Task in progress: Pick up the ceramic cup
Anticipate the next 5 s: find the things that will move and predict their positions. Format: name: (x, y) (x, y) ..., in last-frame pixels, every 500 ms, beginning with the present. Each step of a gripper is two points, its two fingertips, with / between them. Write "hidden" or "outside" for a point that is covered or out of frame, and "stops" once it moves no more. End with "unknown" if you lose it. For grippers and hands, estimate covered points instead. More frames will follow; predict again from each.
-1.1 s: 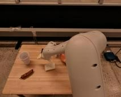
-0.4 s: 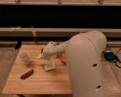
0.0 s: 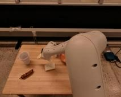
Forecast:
robot's right gripper: (49, 61)/(37, 60) (49, 61)/(37, 60) (49, 61)/(37, 60) (49, 61)/(37, 60) (45, 57)/(32, 57) (40, 54)/(27, 56) (36, 54)/(23, 57) (36, 55)/(24, 59) (34, 57)/(28, 60) (30, 59)/(30, 59) (29, 56)/(28, 57)

